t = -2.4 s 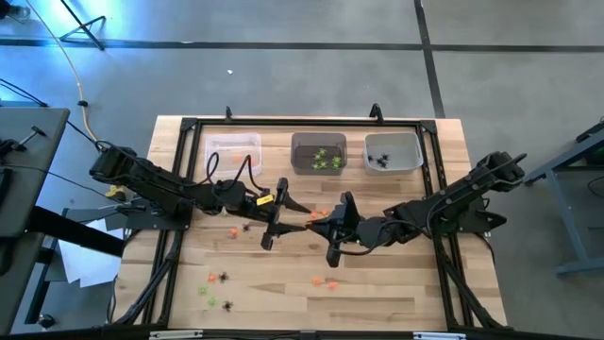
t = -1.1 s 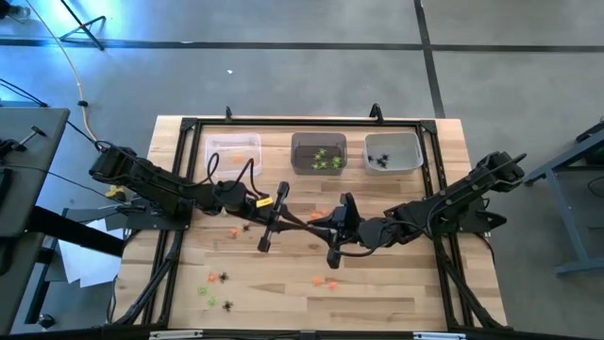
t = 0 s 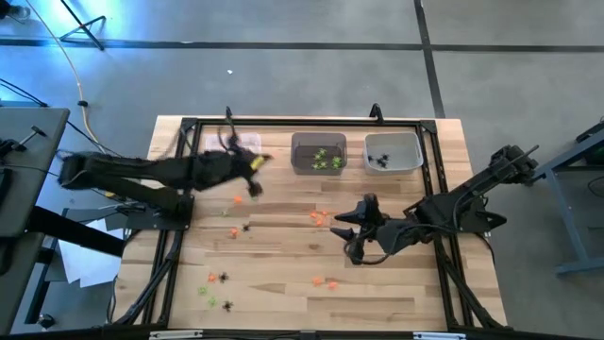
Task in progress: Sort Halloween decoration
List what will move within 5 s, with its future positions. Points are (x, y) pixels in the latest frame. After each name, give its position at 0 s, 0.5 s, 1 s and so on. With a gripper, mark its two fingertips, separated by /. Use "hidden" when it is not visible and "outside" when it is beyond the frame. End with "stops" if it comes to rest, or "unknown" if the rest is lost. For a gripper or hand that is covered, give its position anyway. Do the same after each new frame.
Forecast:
orange toy spider: (271, 158) (249, 154) (235, 155) (234, 162) (235, 166) stops
robot's left gripper: (267, 154)/(267, 154) (225, 153)/(225, 153) (234, 157)/(234, 157) (232, 156)/(237, 161) (237, 145)/(243, 150) (244, 133)/(251, 137) (252, 124)/(257, 128) (253, 121)/(259, 125) (256, 115)/(262, 119) (259, 115)/(264, 119) (275, 137)/(276, 142)
robot's right gripper: (331, 229)/(335, 219) (350, 223)/(356, 214) (350, 223)/(356, 215) (351, 223)/(357, 215) (353, 235)/(358, 225) stops

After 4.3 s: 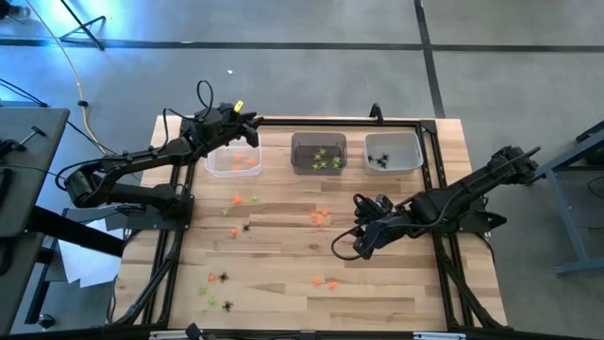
robot's left gripper: (257, 113)/(262, 117) (265, 123)/(269, 127) (283, 163)/(281, 169) (287, 210)/(284, 218) (302, 223)/(301, 231) (320, 224)/(319, 233) (321, 220)/(320, 229) (319, 217)/(318, 225) (319, 218)/(319, 225) (321, 220)/(321, 221) (322, 221)/(322, 222)

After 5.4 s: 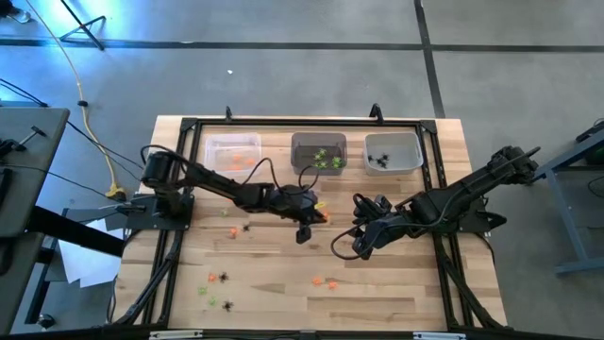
orange toy spider: (326, 218) hidden hidden hidden hidden hidden hidden (255, 153) stops
robot's left gripper: (326, 220)/(326, 220) (299, 197)/(299, 198) (263, 169)/(263, 170) (248, 150)/(249, 150) (243, 151)/(244, 152) (250, 153)/(252, 154) (251, 148)/(254, 150) (254, 149)/(256, 151) (273, 175)/(273, 179) (277, 171)/(278, 176) (277, 169)/(278, 173)

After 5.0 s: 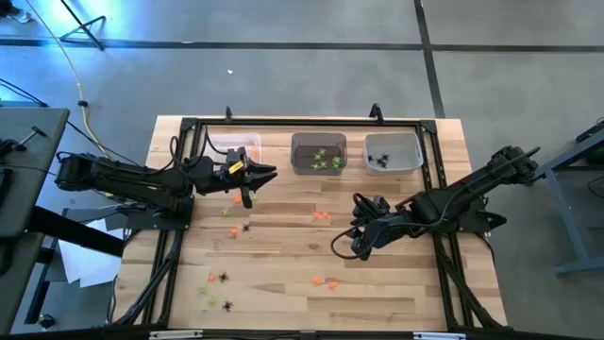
robot's left gripper: (277, 169)/(278, 173) (277, 171)/(278, 176) (283, 194)/(283, 198) (286, 214)/(285, 218) (291, 232)/(291, 237) (311, 244)/(310, 249) (316, 229)/(315, 234) (316, 213)/(315, 223) (317, 209)/(318, 218) (317, 208)/(319, 217) (318, 211)/(318, 212)

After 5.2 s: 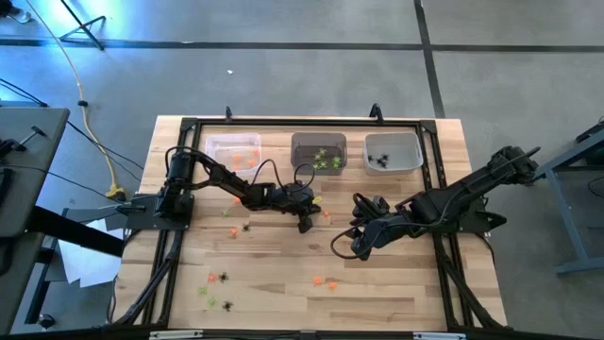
robot's left gripper: (317, 212)/(318, 212) (319, 211)/(319, 211) (313, 202)/(313, 202) (273, 173)/(273, 173) (238, 144)/(238, 144) (235, 146)/(235, 146) (237, 157)/(237, 157) (238, 156)/(239, 157) (238, 155)/(240, 157) (243, 157)/(244, 158) (272, 193)/(271, 196)

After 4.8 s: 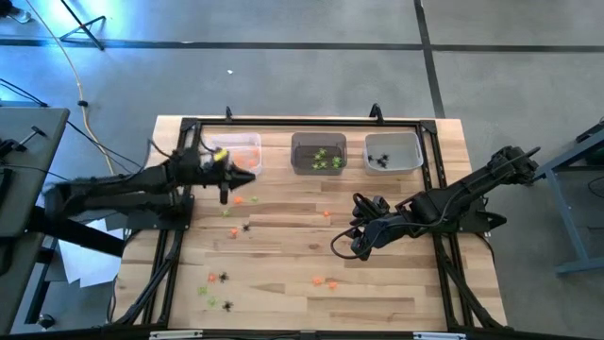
robot's left gripper: (256, 178)/(257, 180) (296, 209)/(296, 211) (316, 212)/(316, 220) (327, 208)/(327, 218) (328, 200)/(328, 211) (327, 204)/(328, 214) (326, 202)/(328, 212) (326, 195)/(329, 203) (327, 202)/(328, 210) (326, 204)/(327, 211) (327, 209)/(327, 209)

